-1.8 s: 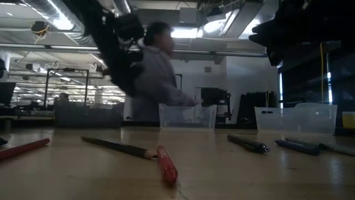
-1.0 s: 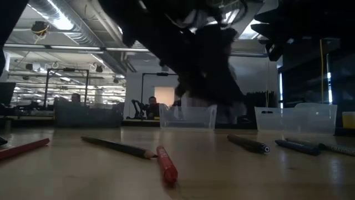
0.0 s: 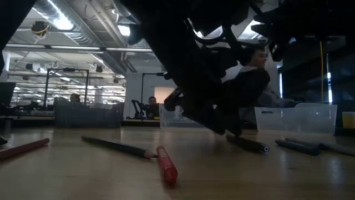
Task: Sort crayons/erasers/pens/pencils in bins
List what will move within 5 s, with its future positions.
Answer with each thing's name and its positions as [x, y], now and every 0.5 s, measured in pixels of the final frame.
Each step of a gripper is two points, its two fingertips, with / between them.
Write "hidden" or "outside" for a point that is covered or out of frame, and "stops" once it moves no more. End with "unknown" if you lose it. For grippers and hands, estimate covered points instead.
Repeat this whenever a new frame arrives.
black pen: [247, 144] [219, 141] [190, 138] [179, 137] [177, 136] [159, 127] [130, 111] [101, 95] [94, 99] hidden hidden
robot's left gripper: [225, 132]/[239, 134] [205, 140]/[216, 144] [206, 145]/[212, 148] [207, 129]/[211, 132] [185, 141]/[188, 144] [185, 121]/[185, 121] [144, 90]/[144, 90] [109, 91]/[110, 92] [104, 102]/[104, 103] [102, 102]/[105, 104] [116, 99]/[119, 101]
robot's right gripper: [257, 19]/[254, 27] [257, 19]/[254, 27] [257, 23]/[254, 31] [257, 23]/[254, 32] [257, 24]/[254, 32] [258, 23]/[254, 31] [256, 30]/[254, 38] [256, 16]/[253, 25] [256, 15]/[253, 23] [256, 17]/[252, 25] [255, 18]/[252, 26]

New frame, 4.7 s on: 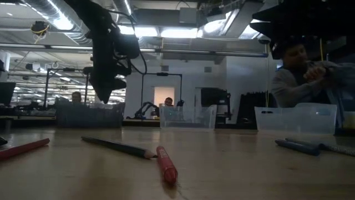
black pen: [2, 141] [2, 141] [2, 141] [2, 141] [2, 141] [2, 141] [24, 134] [60, 123] [85, 102] [101, 88] [88, 98]
robot's left gripper: [102, 100]/[105, 103] [138, 95]/[141, 96] [193, 77]/[193, 74] [162, 73]/[150, 66] [41, 123]/[12, 126] outside outside [59, 125]/[57, 126] [107, 100]/[107, 100] [99, 88]/[99, 88] [87, 99]/[88, 100]

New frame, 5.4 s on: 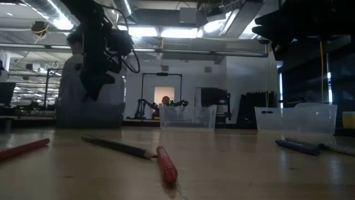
black pencil: [120, 147] [120, 147] [120, 147] [120, 146] [125, 143] [134, 123] [143, 94] [158, 86] [173, 78] [183, 82] [185, 111]
red crayon: [167, 165] [167, 165] [167, 165] [181, 166] [243, 169] [317, 169] [341, 163] [346, 162] [350, 161] stops
robot's left gripper: [92, 98]/[94, 100] [128, 94]/[129, 93] [120, 117]/[106, 116] [111, 148]/[100, 150] [113, 148]/[112, 148] [128, 128]/[128, 129] [128, 77]/[128, 77] [133, 50]/[133, 50] [167, 70]/[167, 70] [188, 80]/[188, 80] [186, 95]/[187, 98]
robot's right gripper: [258, 22]/[255, 30] [258, 22]/[255, 29] [258, 21]/[255, 29] [258, 22]/[255, 30] [259, 23]/[255, 30] [258, 24]/[255, 32] [258, 26]/[255, 34] [257, 25]/[254, 33] [258, 26]/[255, 33] [257, 27]/[255, 34] [258, 30]/[255, 37]

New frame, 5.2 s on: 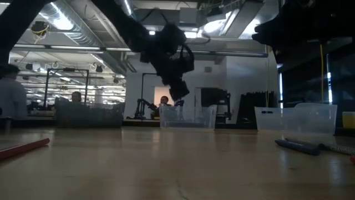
red pencil: [22, 148] [22, 148] [22, 148] [22, 148] [22, 148] [22, 148] [22, 148] [22, 148] [80, 151] [127, 127] [171, 97]
robot's left gripper: [183, 90]/[185, 95] [167, 74]/[172, 75] [92, 36]/[86, 30] [70, 114]/[76, 111] [11, 110]/outside [37, 112]/[5, 114] [46, 125]/outside [34, 153]/outside [63, 151]/[56, 153] [106, 135]/[105, 135] [159, 94]/[159, 94]
robot's right gripper: [258, 31]/[255, 37] [261, 32]/[258, 40] [263, 25]/[259, 33] [260, 28]/[258, 35] [260, 17]/[257, 23] [261, 13]/[258, 18] [264, 10]/[260, 15] stops

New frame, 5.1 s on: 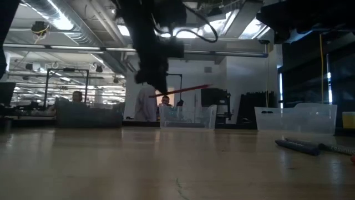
red pencil: [180, 91] [183, 87] [191, 84] [187, 117] [186, 124] stops
robot's left gripper: [166, 94]/[166, 94] [175, 92]/[175, 92] [182, 90]/[183, 91] [174, 89]/[176, 93] [163, 79]/[163, 82] [68, 75]/[51, 77] outside outside outside outside outside
robot's right gripper: [264, 10]/[260, 16] [260, 16]/[256, 20] [262, 12]/[258, 17] [262, 8]/[258, 14] [264, 8]/[259, 14] [270, 2]/[264, 8] [270, 4]/[264, 10] [269, 3]/[263, 8] [269, 2]/[263, 8] outside/[263, 1] outside

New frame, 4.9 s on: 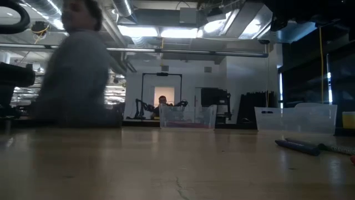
dark pen with silver clip: hidden [47, 144] [143, 103] [188, 79] [192, 96] [189, 115] [187, 122] stops
robot's left gripper: outside outside [133, 100]/[133, 100] [181, 78]/[181, 79] [184, 101]/[183, 102] [181, 94]/[181, 99] [202, 97]/[202, 102] [267, 66]/[275, 66] [334, 72]/outside outside outside
robot's right gripper: outside outside outside outside outside outside/[260, 4] outside/[260, 2] outside outside outside outside

